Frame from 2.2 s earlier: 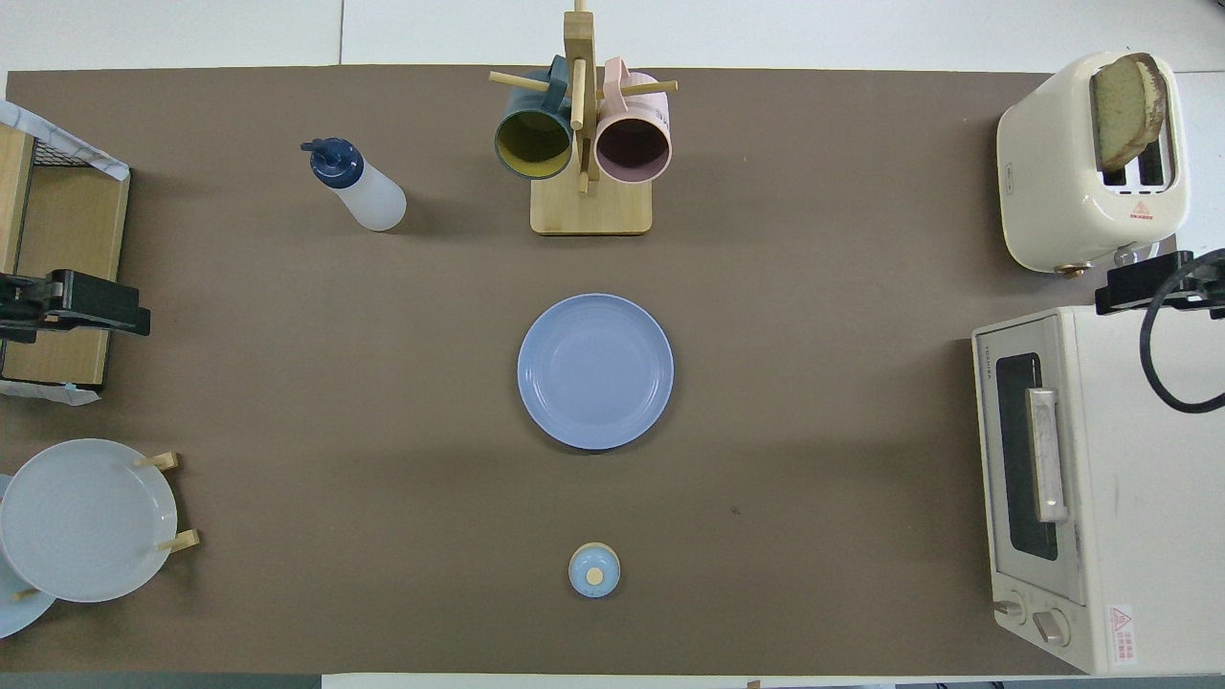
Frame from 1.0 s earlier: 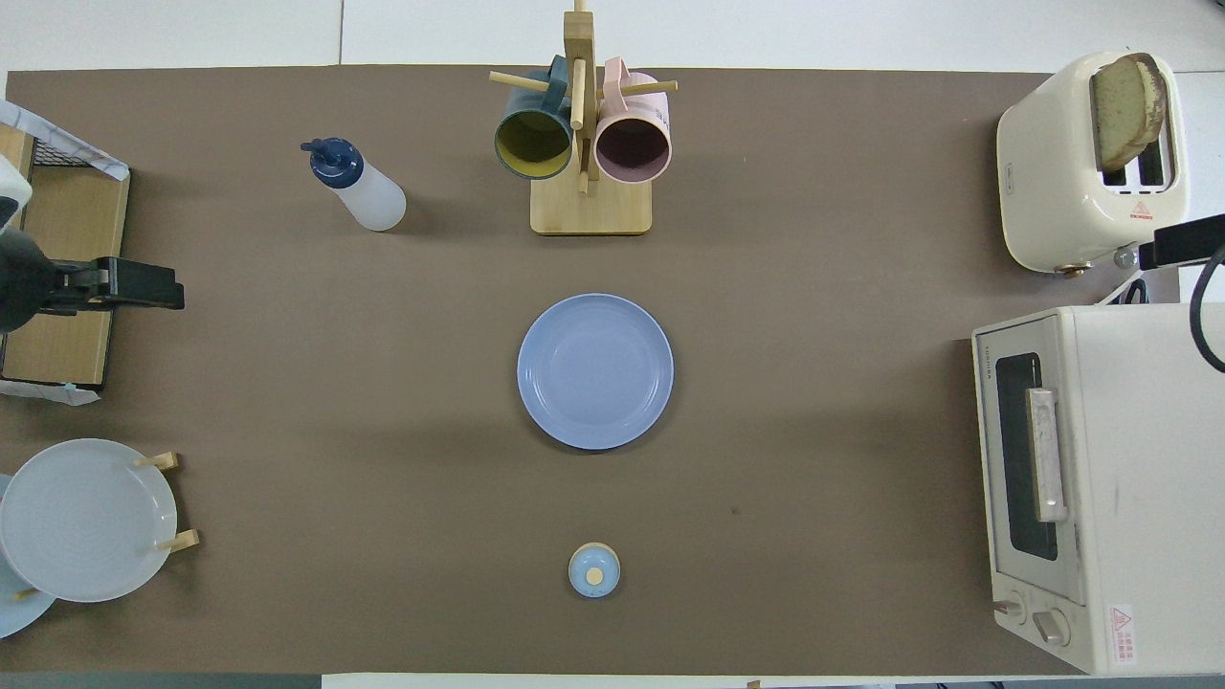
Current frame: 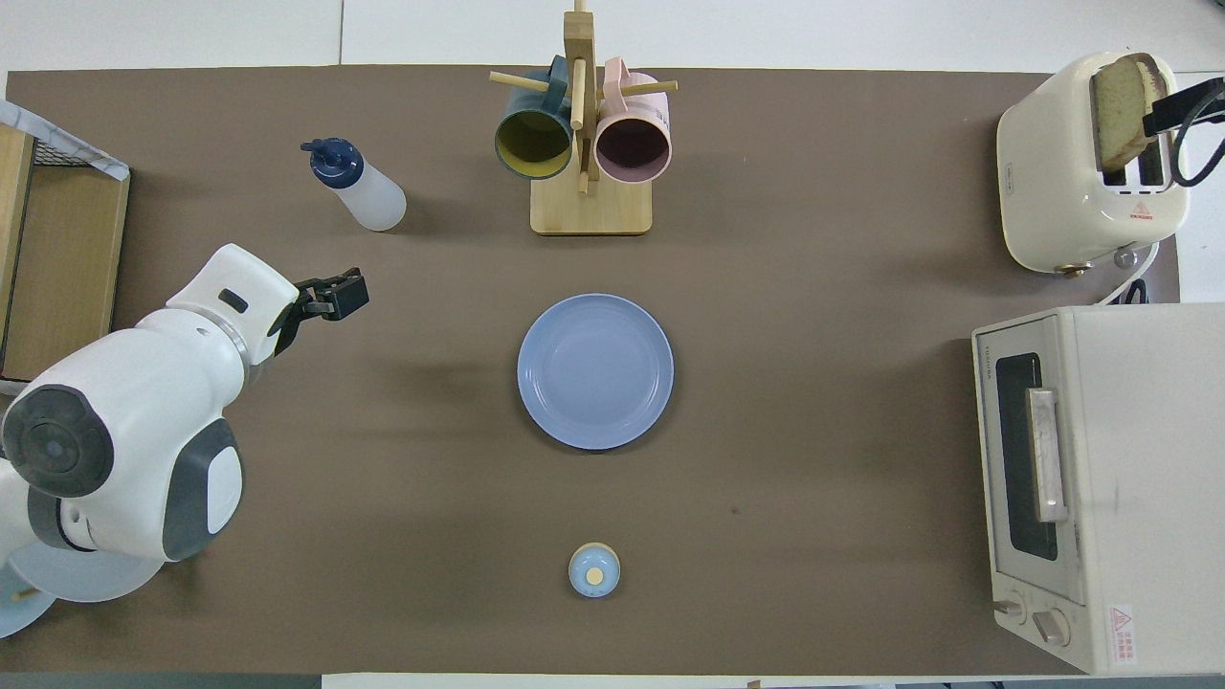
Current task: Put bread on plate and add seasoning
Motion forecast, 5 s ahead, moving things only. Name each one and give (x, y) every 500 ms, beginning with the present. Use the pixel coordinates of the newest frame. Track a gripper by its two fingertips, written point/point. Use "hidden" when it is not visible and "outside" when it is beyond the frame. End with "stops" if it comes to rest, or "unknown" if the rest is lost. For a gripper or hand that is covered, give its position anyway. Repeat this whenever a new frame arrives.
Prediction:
slice of bread: (1127, 115) (1127, 115) (1127, 115) (1129, 116) (1146, 123) (1160, 142) (1070, 211) (882, 325) (742, 356) (638, 386) (570, 380)
robot's left gripper: (353, 271)/(277, 277) (384, 266)/(314, 269) (400, 264)/(333, 267) (401, 236)/(334, 239) (388, 212)/(321, 217) (390, 196)/(323, 202) (384, 175)/(318, 182) (390, 168)/(325, 176) (382, 161)/(328, 169) (370, 156)/(332, 162) (360, 150)/(331, 155)
robot's right gripper: outside/(1154, 122) (1216, 102)/(1130, 120) (1169, 102)/(1125, 114) (1154, 111)/(1147, 113) (1204, 109)/(1197, 112) outside (1135, 190)/(1126, 193) (918, 312)/(910, 314) (760, 359)/(753, 359) (650, 398)/(643, 397) (579, 388)/(574, 387)

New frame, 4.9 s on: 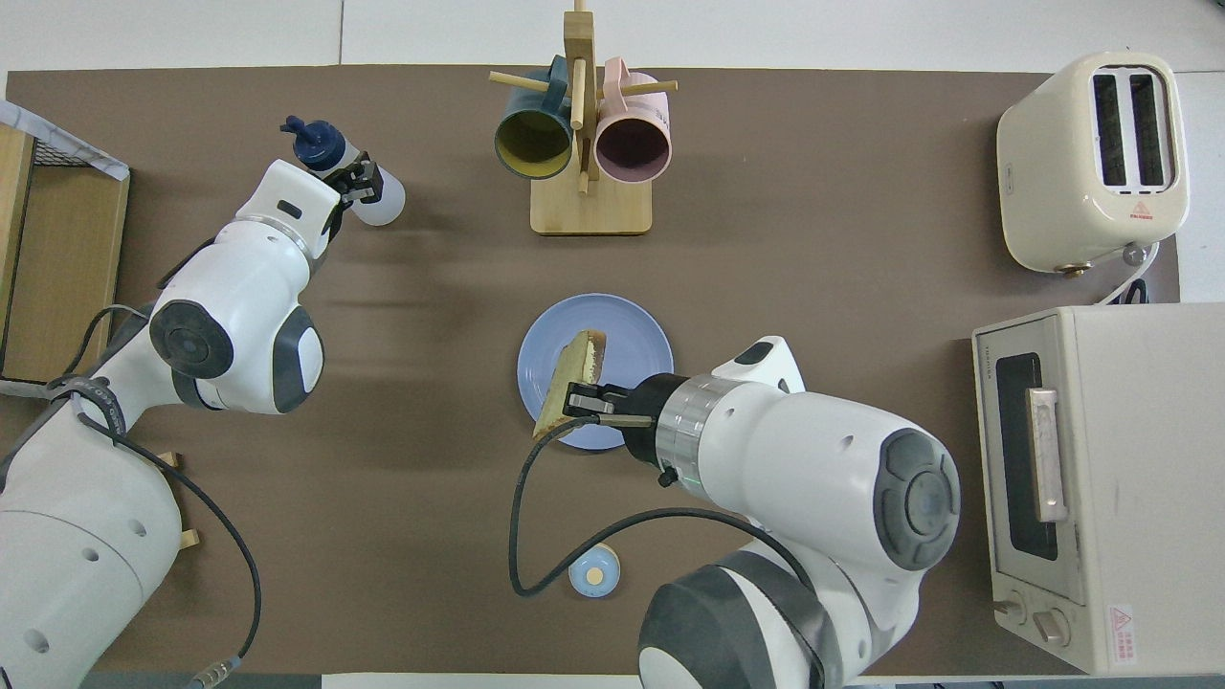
slice of bread: (570, 381) (567, 375) (559, 369) (562, 366) (567, 370) (579, 373) (595, 373) (609, 377) stops
squeeze bottle with blue cap: (348, 172) (331, 147) (318, 137) (308, 138) (299, 165) (282, 199) (249, 237) (242, 283) (256, 332) (278, 367) (287, 389)
robot's left gripper: (363, 154)/(333, 158) (345, 128)/(315, 133) (332, 119)/(299, 123) (321, 121)/(286, 122) (317, 153)/(279, 149) (302, 193)/(262, 185) (278, 235)/(238, 221) (273, 288)/(238, 265) (285, 340)/(258, 309) (307, 383)/(287, 347) (309, 405)/(293, 366)
robot's right gripper: (585, 393)/(579, 392) (583, 388)/(578, 387) (580, 378)/(575, 377) (581, 378)/(576, 377) (590, 386)/(586, 385) (609, 384)/(595, 383) (647, 369)/(605, 365) (668, 364)/(611, 358) (678, 346)/(621, 338) (668, 320)/(614, 300) (682, 320)/(621, 290)

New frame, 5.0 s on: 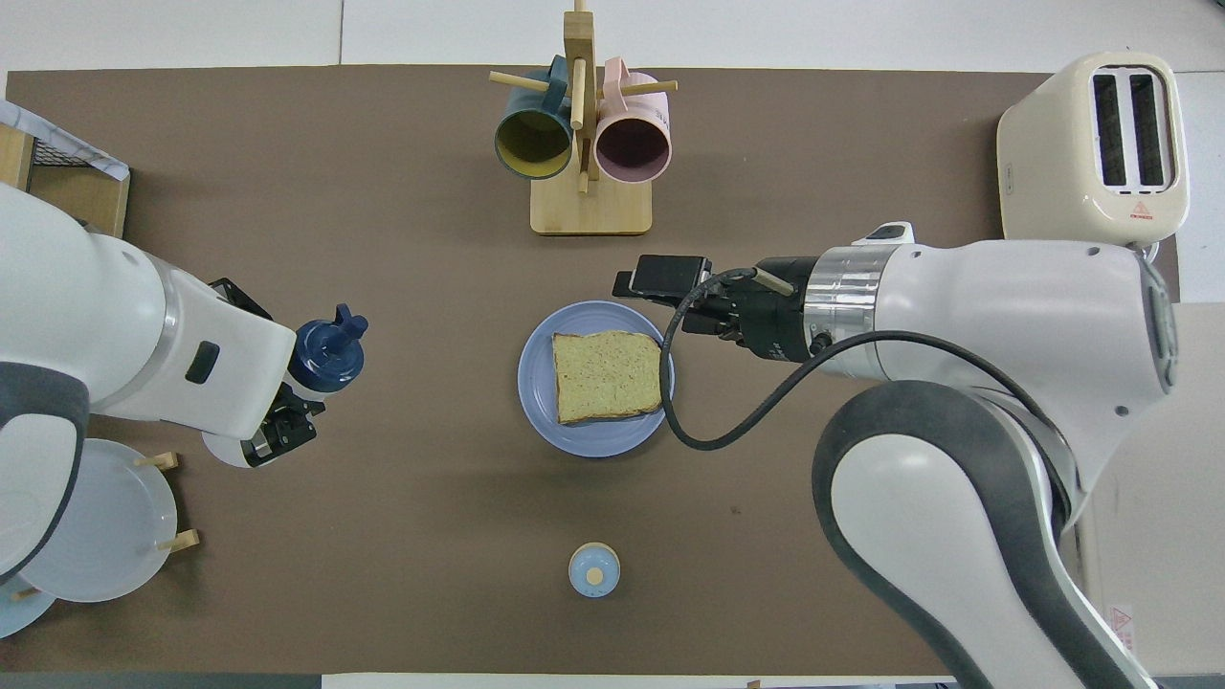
squeeze bottle with blue cap: (287, 390) (310, 410) (347, 424) (360, 432) (369, 437) stops
robot's left gripper: (311, 408)/(296, 368) (328, 437)/(315, 395) (359, 457)/(346, 414) (375, 470)/(363, 427) stops
robot's right gripper: (684, 321)/(620, 289) (628, 345)/(554, 299) (570, 382)/(492, 352) (585, 386)/(499, 355) (520, 421)/(436, 405) (507, 406)/(448, 395) (496, 383)/(442, 371) (477, 401)/(423, 390) (473, 401)/(426, 391) (467, 398)/(433, 390) (461, 392)/(448, 389)

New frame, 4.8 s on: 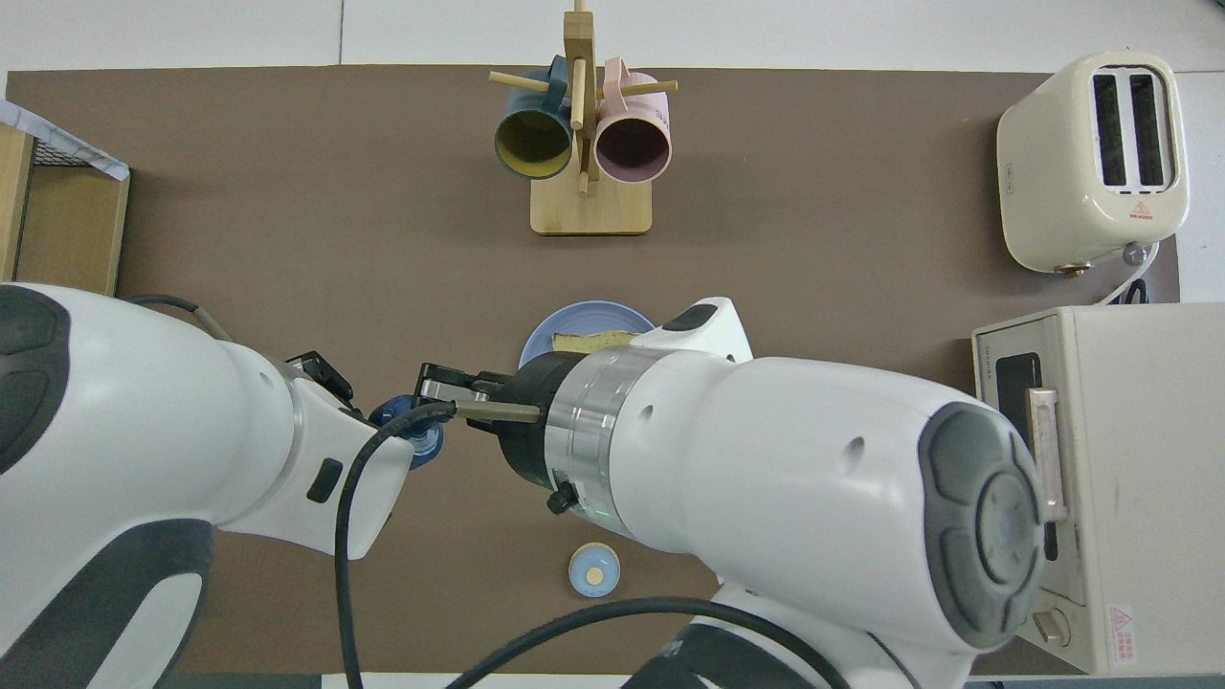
squeeze bottle with blue cap: (373, 438) (375, 437) (380, 433) (384, 435) (385, 438) (394, 443) (418, 453) (441, 458) (466, 456) hidden hidden
robot's left gripper: (380, 476)/(366, 433) (382, 475)/(367, 432) (389, 467)/(373, 425) (392, 470)/(376, 427) (392, 474)/(376, 431) (402, 479)/(384, 438) (417, 490)/(397, 449) (425, 492)/(408, 451) (439, 476)/(424, 436) (473, 458)/(462, 419) (479, 444)/(471, 408)
robot's right gripper: (460, 392)/(448, 389) (461, 385)/(454, 384) (471, 372)/(467, 371) (494, 340)/(490, 339) (516, 344)/(468, 328) (593, 344)/(491, 316) (814, 293)/(723, 280) (968, 298)/(870, 290) (1142, 282)/(1034, 275) (1200, 297)/(1094, 290) (1221, 288)/(1114, 281)

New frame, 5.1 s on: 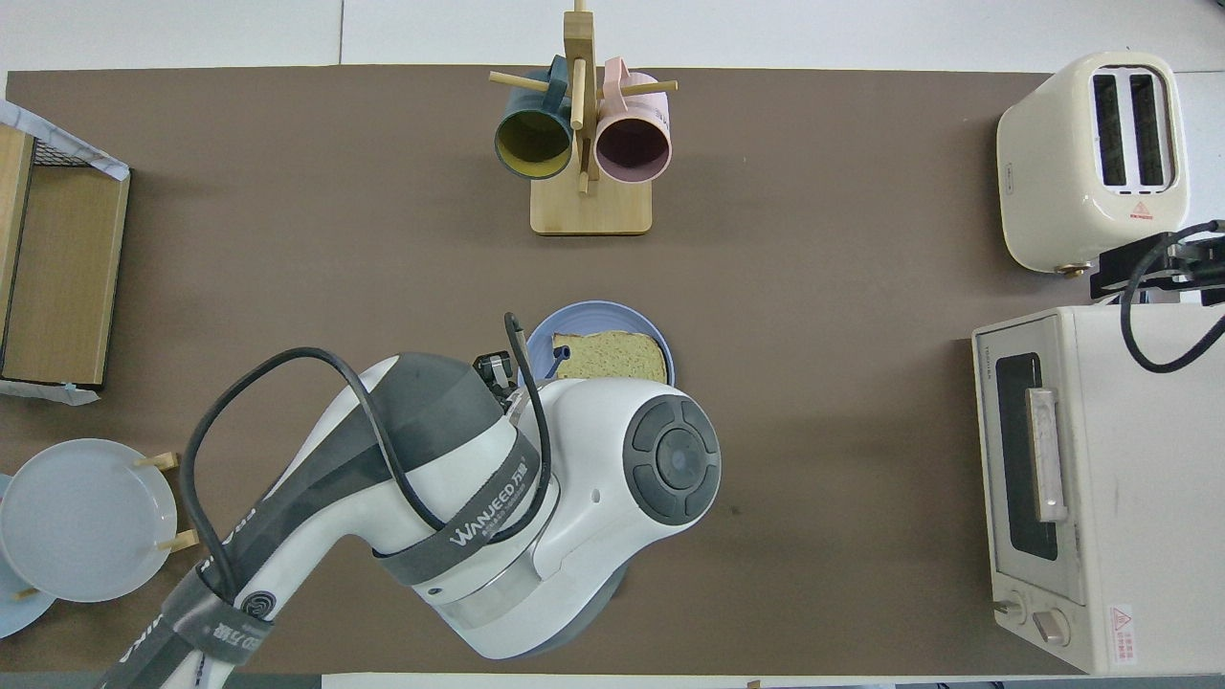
squeeze bottle with blue cap: hidden hidden (497, 418) (489, 402) (476, 383) (462, 372) (481, 408) (451, 374) (438, 352) (472, 374) (467, 376)
robot's left gripper: (480, 441)/(472, 405) (484, 433)/(477, 398) (503, 422)/(497, 390) (489, 407)/(485, 375) (474, 390)/(470, 358) (452, 380)/(448, 348) (478, 425)/(478, 392) (450, 388)/(447, 355) (421, 351)/(415, 319) (470, 387)/(468, 355) (460, 384)/(457, 351)
robot's right gripper: (1209, 292)/(1103, 286) (1207, 296)/(1101, 290) (1207, 297)/(1101, 291) (1221, 316)/(1112, 310) stops

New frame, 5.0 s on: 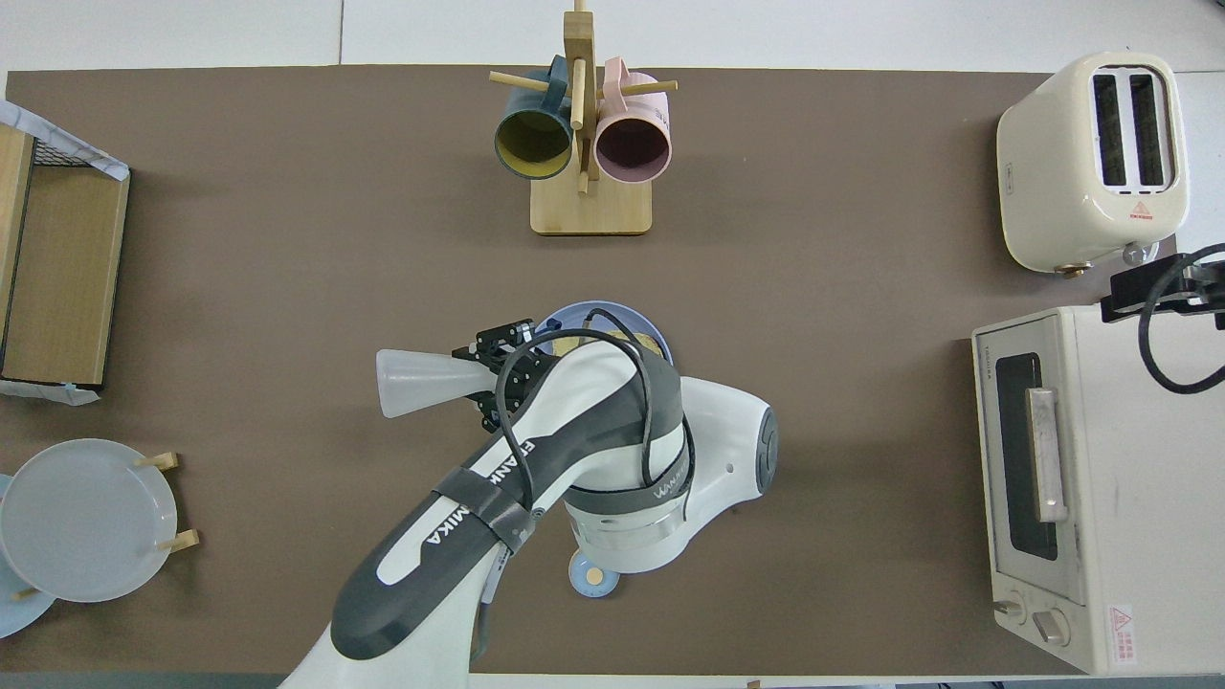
squeeze bottle with blue cap: (469, 377) (433, 349) (458, 367) (459, 378) (454, 382) (393, 366) (319, 346) (266, 318) (237, 282) (243, 247) (258, 237)
robot's left gripper: (464, 386)/(461, 354) (428, 354)/(422, 322) (482, 394)/(478, 362) (484, 389)/(473, 357) (475, 404)/(459, 369) (395, 397)/(368, 361) (343, 367)/(309, 336) (302, 327)/(265, 302) (258, 281)/(220, 263) (277, 241)/(237, 232) (284, 225)/(244, 220)

